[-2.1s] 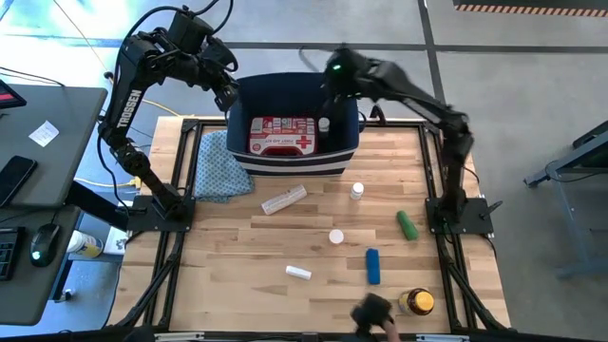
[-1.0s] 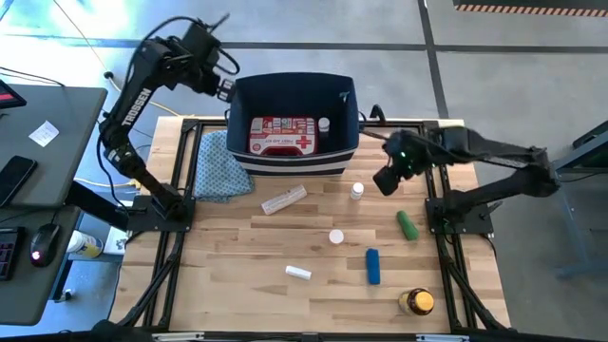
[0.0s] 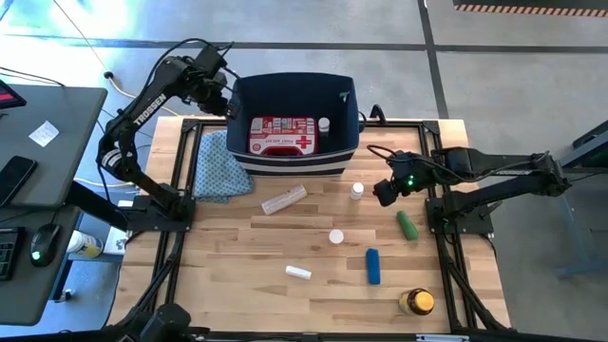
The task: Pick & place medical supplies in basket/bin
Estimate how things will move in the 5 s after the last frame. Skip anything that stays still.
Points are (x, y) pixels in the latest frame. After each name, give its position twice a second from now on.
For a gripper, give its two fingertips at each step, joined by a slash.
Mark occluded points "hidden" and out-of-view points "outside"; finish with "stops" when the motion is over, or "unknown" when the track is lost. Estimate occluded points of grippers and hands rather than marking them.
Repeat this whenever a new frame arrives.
robot's left gripper: (222, 113)/(225, 114) (233, 115)/(237, 116) (240, 116)/(243, 117) (238, 114)/(241, 115) (232, 99)/(236, 100) (230, 87)/(233, 88) (227, 86)/(230, 88) (228, 86)/(231, 88) (232, 87)/(235, 89) stops
robot's right gripper: (373, 193)/(381, 189) (373, 192)/(381, 188) (371, 190)/(380, 186) (362, 190)/(373, 184) (352, 189)/(366, 179) (349, 191)/(363, 181) (351, 191)/(364, 182) (351, 191)/(364, 182) (351, 191)/(363, 183) (354, 199)/(364, 191) (354, 198)/(362, 193)

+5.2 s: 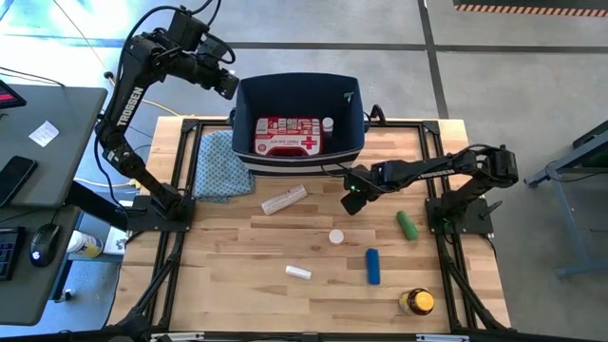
small white pill bottle: hidden hidden (357, 191) (357, 191) hidden hidden hidden hidden (336, 172) (323, 129) hidden
robot's right gripper: (354, 199)/(361, 195) (355, 196)/(358, 194) (357, 196)/(358, 195) (353, 192)/(365, 181) (351, 196)/(361, 184) (348, 195)/(358, 184) (348, 196)/(356, 187) (350, 196)/(355, 190) (340, 181)/(343, 177) (323, 124)/(328, 118) (312, 117)/(316, 110)

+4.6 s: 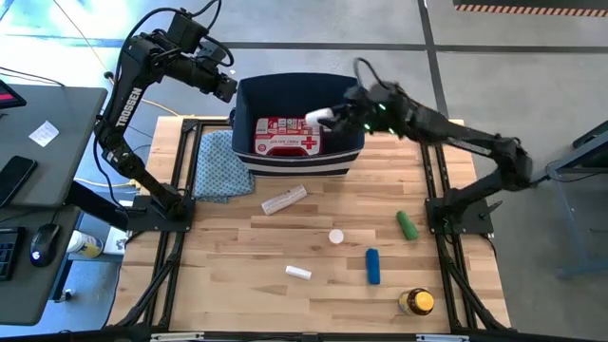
small white pill bottle: (319, 118) hidden hidden hidden hidden hidden hidden hidden hidden hidden (331, 142)
robot's left gripper: (234, 90)/(237, 92) (234, 91)/(237, 92) (250, 79)/(252, 81) (258, 74)/(259, 76) (257, 75)/(258, 77) (257, 77)/(258, 79) (256, 79)/(257, 80) (256, 78)/(257, 79) (257, 75)/(258, 76) stops
robot's right gripper: (319, 118)/(323, 111) (316, 122)/(321, 115) (321, 130)/(326, 123) (322, 132)/(327, 125) (325, 131)/(330, 125) (324, 137)/(328, 130) (324, 134)/(329, 127) (322, 133)/(327, 126) stops

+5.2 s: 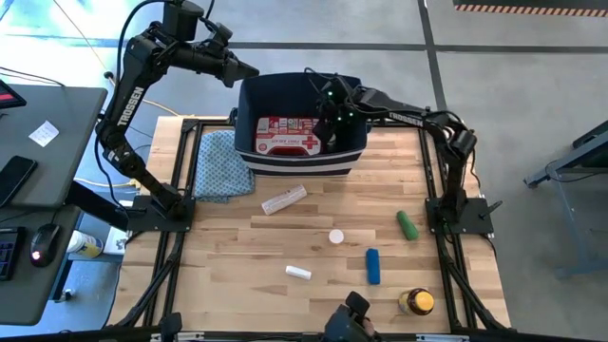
robot's left gripper: (258, 72)/(259, 73) (260, 70)/(261, 72) (265, 49)/(266, 51) (276, 62)/(275, 65) (288, 116)/(288, 120) (264, 169)/(265, 173) (255, 208)/(256, 212) (263, 217)/(267, 226) (277, 206)/(284, 220) (279, 213)/(284, 226) (275, 196)/(280, 208)
robot's right gripper: (317, 125)/(324, 116) (319, 109)/(326, 100) (325, 98)/(334, 92) (313, 128)/(321, 121) (325, 185)/(333, 175) (348, 216)/(356, 203) (355, 230)/(362, 216) (356, 227)/(363, 214) stops

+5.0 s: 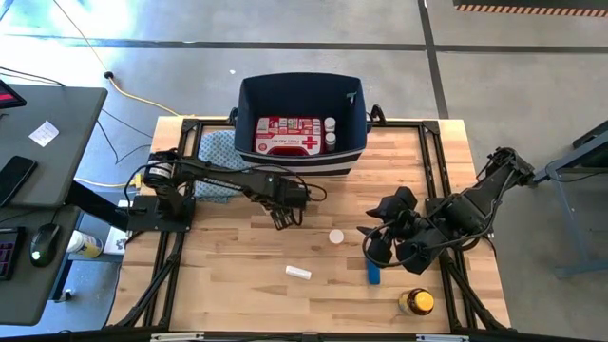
long wrapped gauze roll: (284, 199) (284, 200) (284, 202) (291, 204) (304, 182) (300, 125) (294, 130) (286, 139) hidden hidden hidden
robot's left gripper: (275, 196)/(280, 208) (276, 198)/(281, 210) (275, 199)/(280, 211) (287, 207)/(287, 209) (300, 181)/(300, 183) (293, 121)/(293, 125) (289, 109)/(290, 111) (282, 134)/(282, 137) (278, 144)/(279, 148) (274, 142)/(277, 154) (272, 134)/(275, 142)
robot's right gripper: (359, 228)/(367, 214) (358, 223)/(366, 210) (357, 224)/(365, 211) (357, 224)/(365, 211) (357, 224)/(365, 211) (356, 217)/(364, 204) (349, 172)/(361, 163) (353, 153)/(365, 144) stops

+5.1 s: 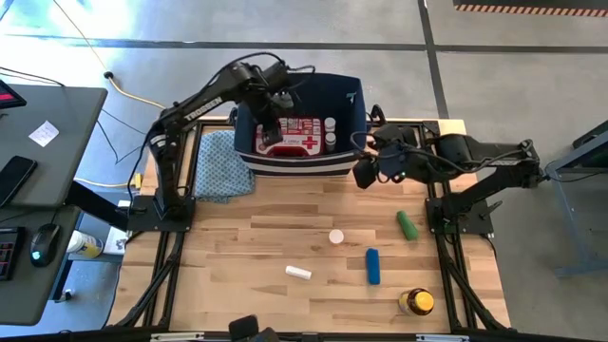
small white gauze roll: (298, 273) (298, 273) (298, 273) (298, 273) (298, 273) (298, 273) (298, 273) (298, 273) hidden hidden (312, 215)
robot's left gripper: (275, 130)/(278, 137) (306, 103)/(306, 104) (293, 115)/(292, 118) (271, 186)/(268, 194) (295, 238)/(290, 252) (301, 268)/(298, 275) (296, 259)/(290, 275) (293, 260)/(288, 277) (295, 263)/(292, 274) (292, 261)/(291, 264) (308, 194)/(307, 197)
robot's right gripper: (355, 152)/(366, 144) (349, 156)/(360, 149) (334, 178)/(343, 168) (342, 220)/(349, 207) (358, 233)/(365, 221) (366, 237)/(372, 225) (374, 221)/(380, 209) (372, 214)/(379, 203) (373, 215)/(380, 203) (373, 218)/(380, 206) (372, 206)/(380, 195)

